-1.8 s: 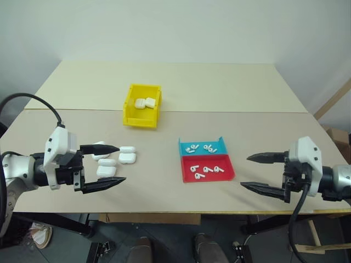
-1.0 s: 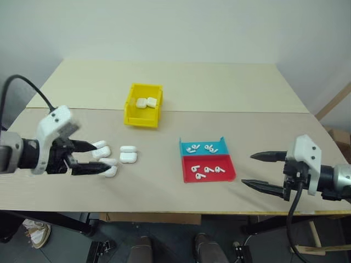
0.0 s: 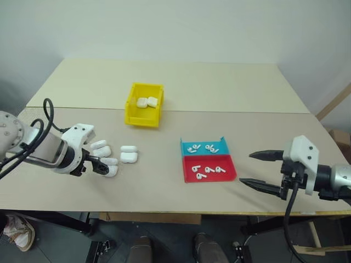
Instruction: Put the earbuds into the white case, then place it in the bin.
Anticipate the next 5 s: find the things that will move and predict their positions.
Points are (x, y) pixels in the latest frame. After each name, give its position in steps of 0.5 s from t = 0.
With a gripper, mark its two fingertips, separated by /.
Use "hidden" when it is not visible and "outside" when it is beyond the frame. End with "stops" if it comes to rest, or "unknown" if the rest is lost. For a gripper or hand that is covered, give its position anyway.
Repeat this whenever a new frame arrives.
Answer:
white earbud case: (108, 168) (109, 167) (110, 167) (107, 156) (104, 143) (133, 129) (157, 139) (164, 152) (173, 153) (179, 152) (182, 153)
left gripper: (100, 163)/(109, 172) (103, 164)/(115, 170) (106, 164)/(121, 169) (105, 156)/(118, 162) (103, 146)/(114, 153) (133, 129)/(142, 142) (158, 134)/(165, 155) (166, 144)/(171, 170) (174, 145)/(178, 170) (181, 144)/(184, 169) (183, 146)/(187, 171)
right gripper: (248, 156)/(239, 179) (248, 157)/(239, 181) (248, 158)/(238, 183) (247, 157)/(237, 181) (245, 156)/(236, 180) (239, 149)/(231, 173) (230, 148)/(223, 172) (219, 156)/(217, 178) (218, 162)/(220, 176) (219, 165)/(222, 173) (218, 166)/(219, 172)

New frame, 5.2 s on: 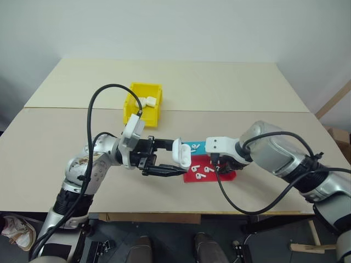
white earbud case: (182, 153) (182, 153) (182, 153) (182, 151) (182, 149) (182, 147) (181, 148) (180, 150) (180, 147) (174, 141) (174, 145)
white earbud: (220, 170) (222, 162) (224, 152) (210, 138) (197, 135) (185, 134) (185, 137) (186, 142) (184, 142) (178, 136) (178, 139)
left gripper: (184, 146)/(188, 172) (184, 146)/(187, 172) (184, 146)/(187, 172) (184, 143)/(188, 170) (183, 140)/(188, 167) (183, 139)/(188, 166) (183, 140)/(187, 167) (182, 141)/(186, 168) (181, 138)/(185, 165) (175, 133)/(180, 159) (175, 136)/(180, 162)
right gripper: (217, 167)/(219, 172) (220, 159)/(221, 165) (223, 151)/(223, 155) (209, 136)/(207, 141) (196, 132)/(193, 138) (184, 130)/(181, 139) (184, 133)/(181, 142) (186, 131)/(182, 147) (195, 124)/(191, 146) (217, 111)/(216, 129) (205, 131)/(207, 141)

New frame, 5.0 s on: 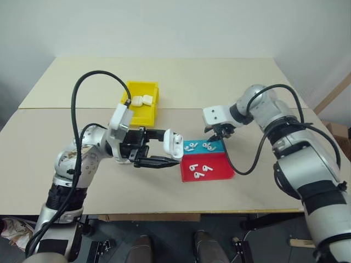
white earbud case: (174, 145) (173, 145) (173, 145) (171, 144) (171, 142) (172, 142) (180, 136) stops
white earbud: (178, 139) (177, 139) (176, 139) (175, 138) (175, 136) (176, 136) (184, 131) stops
white earbud: (208, 147) (207, 146) (204, 145) (203, 141) (197, 124) (214, 99) (189, 121) (183, 135) stops
left gripper: (175, 136)/(180, 162) (175, 136)/(179, 162) (175, 136)/(179, 162) (174, 136)/(178, 162) (173, 134)/(178, 160) (174, 134)/(179, 160) (182, 129)/(186, 155) stops
right gripper: (205, 131)/(207, 141) (202, 140)/(206, 146) (202, 142)/(206, 147) (201, 140)/(204, 143) (197, 122)/(197, 127) (213, 94)/(211, 100) (189, 117)/(185, 125) (183, 131)/(180, 140) (183, 132)/(180, 141) (184, 133)/(181, 142) (182, 130)/(179, 147)

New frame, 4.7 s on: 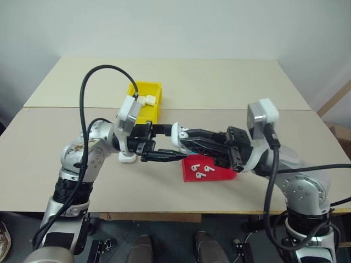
white earbud: (183, 136) (183, 137) (182, 137) (183, 136) (185, 136) (186, 135) (187, 136) (186, 139) (185, 143) (186, 142) hidden
right gripper: (183, 131)/(180, 141) (181, 130)/(178, 151) (182, 128)/(179, 156) (191, 127)/(189, 145) (199, 126)/(198, 134) (201, 122)/(201, 125) (195, 129)/(195, 131) (196, 124)/(196, 126) (189, 114)/(190, 116) (169, 121)/(170, 123) (178, 117)/(179, 119)

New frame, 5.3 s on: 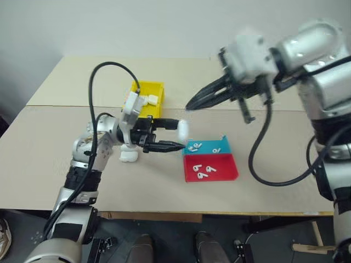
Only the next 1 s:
white earbud case: (183, 131) (155, 91) (152, 92)
left gripper: (184, 125)/(186, 146) (151, 88)/(165, 100) (146, 92)/(159, 97)
right gripper: (185, 107)/(186, 109) (207, 116)/(207, 118) (200, 113)/(200, 115)

